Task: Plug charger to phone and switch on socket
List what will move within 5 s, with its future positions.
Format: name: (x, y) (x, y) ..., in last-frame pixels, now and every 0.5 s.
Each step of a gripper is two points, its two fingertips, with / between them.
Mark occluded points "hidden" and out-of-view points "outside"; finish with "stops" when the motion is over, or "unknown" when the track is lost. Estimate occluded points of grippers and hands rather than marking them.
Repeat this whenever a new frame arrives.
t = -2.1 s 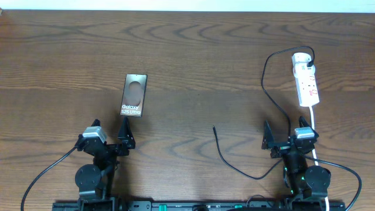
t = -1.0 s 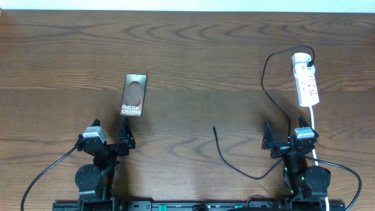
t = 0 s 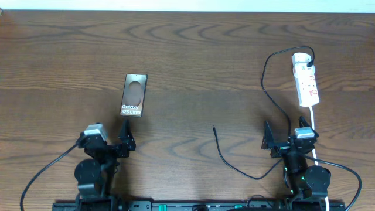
robot's left gripper: (101, 124)/(128, 122) (96, 91)/(126, 89) (98, 66)/(127, 65) (114, 76)/(134, 75) (113, 83)/(140, 83) (123, 89)/(150, 91) (124, 91)/(150, 93) stops

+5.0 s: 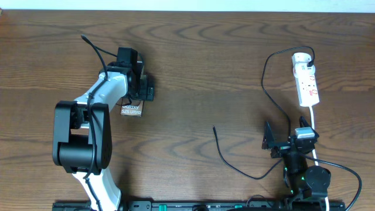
Galaxy smartphone: (134, 95) (135, 95) (135, 95) (135, 95) (135, 95) (136, 92) (137, 79) (140, 77) (153, 74) (157, 70) (159, 71)
robot's left gripper: (126, 93)/(151, 94) (128, 93)/(148, 95) (129, 93)/(148, 95) (129, 93)/(148, 95) (129, 93)/(148, 95) (129, 94)/(148, 95) (128, 75)/(149, 76) (133, 80)/(151, 68) (153, 79)/(154, 55) (161, 82)/(157, 54) (163, 81)/(157, 53)

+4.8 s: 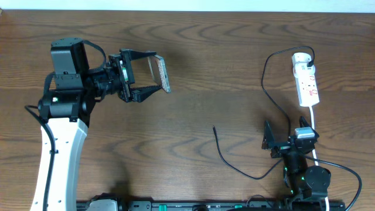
Galaxy smartphone: (159, 72) (158, 69) (134, 94) (116, 112) (120, 113) (125, 109) (127, 107) (130, 104) (132, 103) (135, 103) (137, 103)
robot's left gripper: (162, 83)/(158, 54) (163, 81)/(157, 52) (136, 101)/(137, 76) (107, 120)/(115, 97) (110, 121)/(119, 100) (117, 115)/(124, 94) (118, 115)/(125, 94) (127, 114)/(130, 91) (131, 114)/(129, 92) (132, 113)/(128, 91) (137, 114)/(133, 92)
robot's right gripper: (266, 121)/(298, 118) (266, 121)/(298, 118) (267, 121)/(298, 118) (266, 121)/(298, 118) (264, 122)/(295, 117) (260, 101)/(289, 97) (224, 67)/(230, 67) (182, 73)/(186, 80) (154, 88)/(164, 94) (142, 99)/(154, 103) (136, 104)/(150, 105)

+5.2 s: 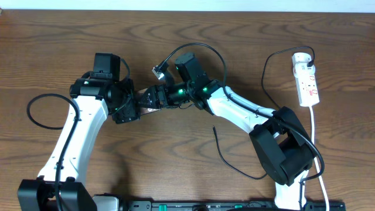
robot's right gripper: (137, 104)/(150, 104) (138, 103)/(149, 103) (135, 106)/(146, 105) (135, 104)/(144, 104) (133, 103)/(141, 103) (133, 105)/(140, 105) stops

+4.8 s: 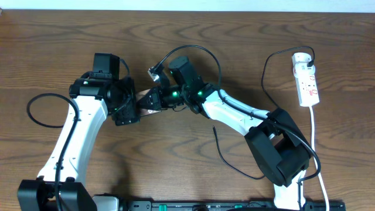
Galaxy smartphone: (139, 103) (139, 104) (142, 104) (146, 98) (150, 82) (155, 67) (153, 61) (147, 61) (141, 62) stops
robot's left gripper: (139, 116)/(136, 90) (139, 117)/(137, 90) (142, 118)/(143, 90) (140, 116)/(141, 86) (127, 110)/(132, 80) (126, 91)/(129, 61) (133, 78)/(133, 49) (134, 70)/(134, 41) (133, 66)/(134, 40) (135, 63)/(136, 43) (135, 61)/(136, 46)
robot's right gripper: (138, 105)/(138, 105) (138, 105)/(138, 106) (141, 106)/(141, 106) (151, 102)/(151, 102) (183, 75)/(183, 75) (169, 60)/(169, 61) (152, 58)/(152, 59) (138, 62)/(139, 63) stops

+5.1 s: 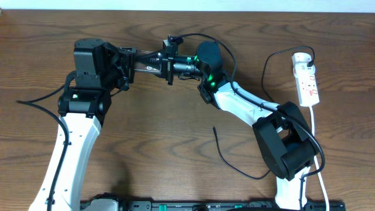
robot's left gripper: (135, 60)/(136, 47) (135, 57)/(136, 49) (135, 57)/(136, 49) (135, 57)/(136, 50) (135, 57)/(136, 50) (130, 61)/(132, 41) (131, 57)/(131, 46) (131, 53)/(131, 50) stops

